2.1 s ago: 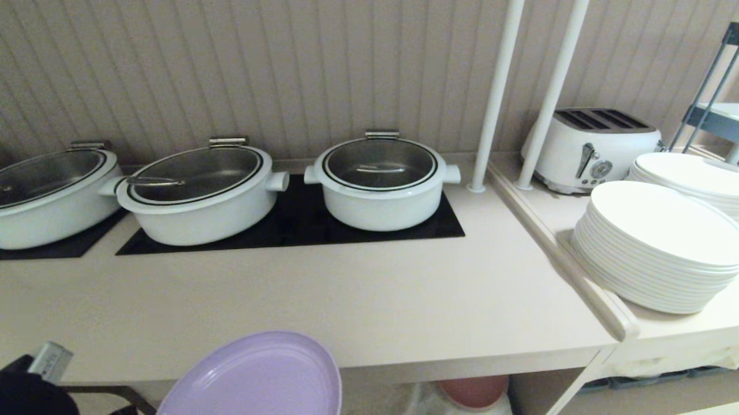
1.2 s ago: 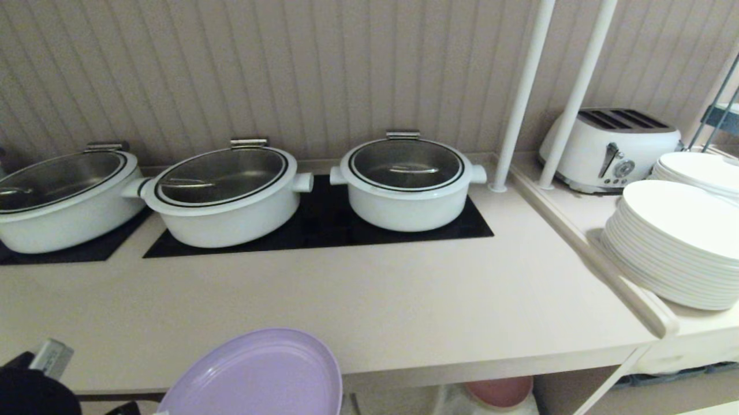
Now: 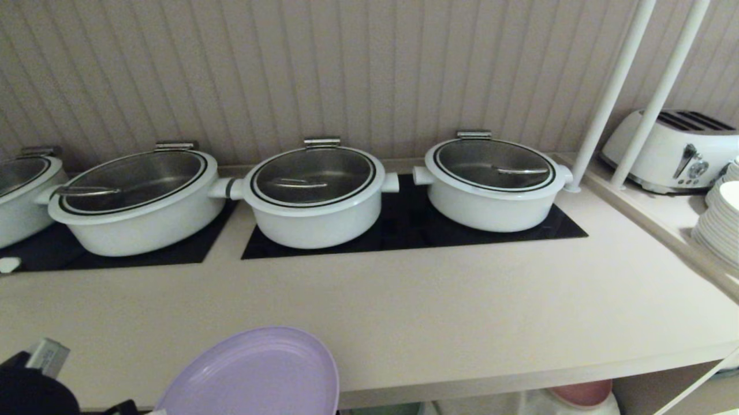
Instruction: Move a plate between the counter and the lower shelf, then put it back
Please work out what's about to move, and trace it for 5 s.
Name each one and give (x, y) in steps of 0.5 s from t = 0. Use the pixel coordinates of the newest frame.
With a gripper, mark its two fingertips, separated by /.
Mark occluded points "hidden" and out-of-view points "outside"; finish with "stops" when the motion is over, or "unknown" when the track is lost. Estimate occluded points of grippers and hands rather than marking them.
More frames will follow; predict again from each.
purple plate: (244, 409) (245, 404) (266, 382) (294, 357) (309, 341) (321, 320) (329, 311) stops
robot's left gripper: outside outside (176, 397)/(181, 394) (219, 368)/(223, 366) (236, 339)/(240, 337) (260, 323)/(263, 321) (270, 323)/(273, 322) (266, 319)/(284, 309) (250, 326)/(293, 303) (230, 325)/(286, 297) (209, 320)/(247, 302)

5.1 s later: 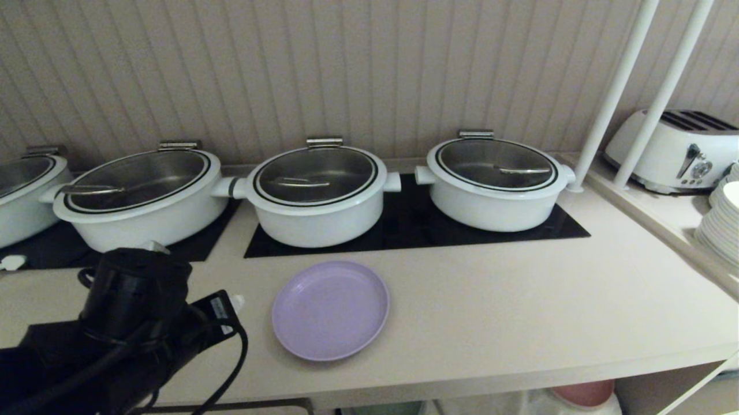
robot's left gripper: (203, 317)/(238, 301) (181, 296)/(183, 295) (155, 314)/(157, 314) (119, 347)/(121, 348) (114, 399)/(116, 401) outside outside outside outside outside outside

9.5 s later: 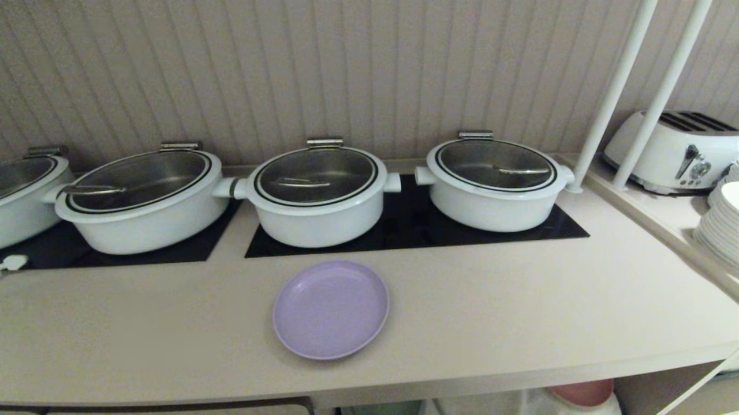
robot's left gripper: outside outside (57, 393)/(60, 394) (132, 298)/(134, 299) (210, 263)/(212, 263) (232, 287)/(234, 288) (251, 313)/(252, 313) (260, 316)/(284, 322) (261, 299)/(305, 309) (261, 295)/(312, 301) (263, 297)/(317, 300)

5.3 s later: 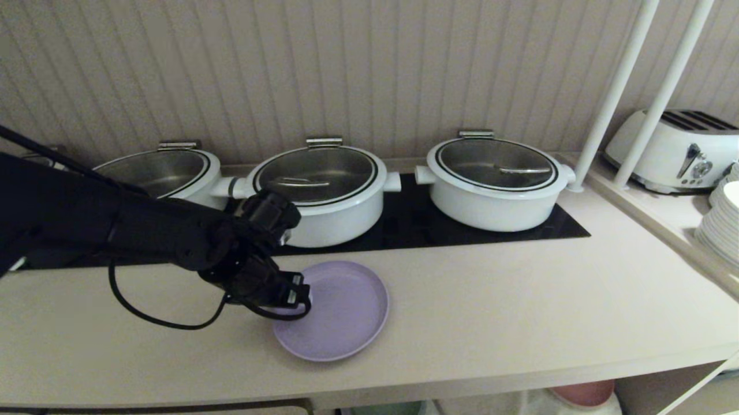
purple plate: (330, 310) (330, 310) (330, 310) (329, 311) (328, 311) (327, 312) (327, 314) (324, 318) (312, 330) (291, 338) (272, 351)
robot's left gripper: (254, 300)/(309, 302) (252, 304)/(309, 304) (252, 305)/(309, 305) (250, 311)/(307, 312) (254, 314)/(300, 315) (274, 314)/(281, 314) (273, 314)/(281, 314) (267, 317)/(272, 317) (251, 325)/(255, 324) (227, 331)/(231, 330) (205, 349)/(209, 347)

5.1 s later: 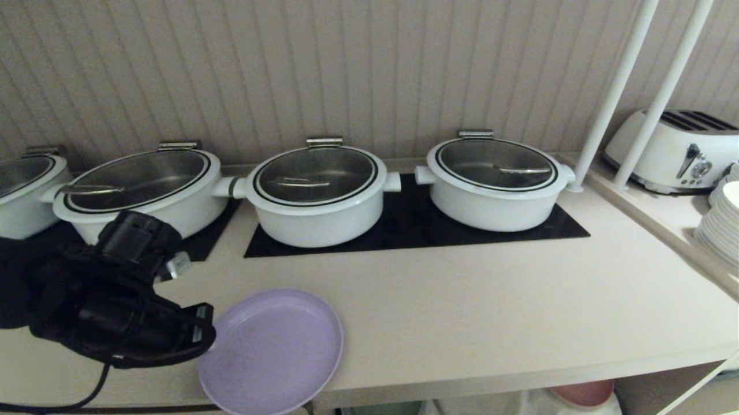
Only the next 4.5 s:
purple plate: (270, 353) (255, 368) (238, 381) (226, 388) (219, 385) (213, 393) (210, 402) stops
robot's left gripper: (203, 351)/(207, 350) (181, 375)/(185, 373) (155, 393)/(159, 392) (139, 400)/(143, 398) (125, 405)/(130, 403) (116, 413)/(121, 411) outside stops

